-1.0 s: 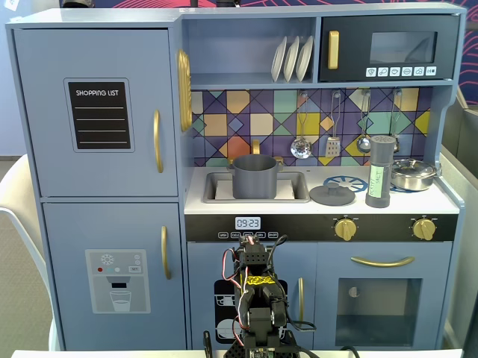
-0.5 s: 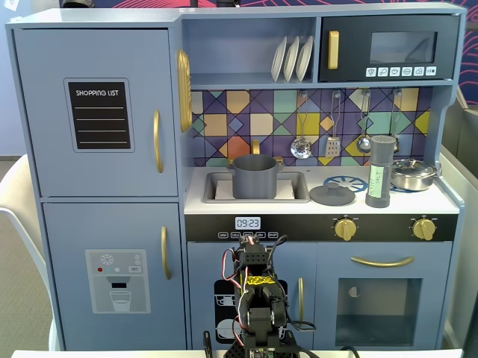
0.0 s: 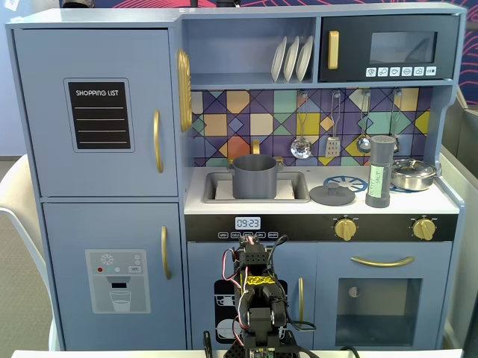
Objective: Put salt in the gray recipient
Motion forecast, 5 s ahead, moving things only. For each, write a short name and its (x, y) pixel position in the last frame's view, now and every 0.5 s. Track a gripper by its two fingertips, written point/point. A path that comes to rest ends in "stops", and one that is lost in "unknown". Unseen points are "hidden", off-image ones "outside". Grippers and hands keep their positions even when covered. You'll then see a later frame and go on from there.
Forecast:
gray salt shaker with green label: (380, 172) (380, 172) (380, 172) (380, 172) (380, 172) (380, 171) (369, 158) (313, 124) (247, 119) (241, 125) (242, 119)
black robot gripper: (254, 263)/(254, 254) (258, 263)/(258, 254) (324, 232)/(314, 222) (375, 181)/(354, 174) (391, 169)/(365, 167) (399, 168)/(372, 165) (381, 158)/(361, 152) (316, 134)/(310, 112) (242, 128)/(254, 107) (233, 133)/(252, 120) (233, 128)/(253, 115)

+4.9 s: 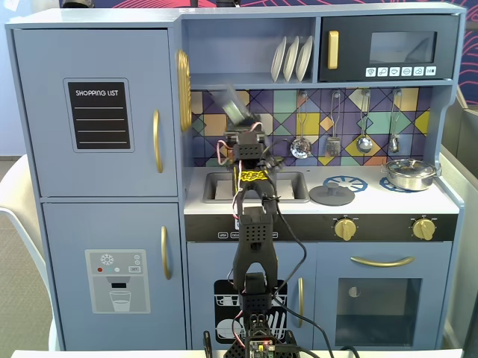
gray salt shaker with green label: (243, 120) (241, 114) (253, 109) (332, 119) (376, 152) (380, 166) (382, 171) stops
black robot gripper: (234, 129)/(254, 116) (232, 124)/(252, 110) (248, 120)/(261, 101) (341, 127)/(324, 111) (392, 148)/(367, 147) (396, 162)/(371, 161) (398, 166)/(373, 165) (401, 181)/(373, 174) (282, 199)/(269, 191) (255, 260)/(254, 250) (254, 263)/(254, 254)

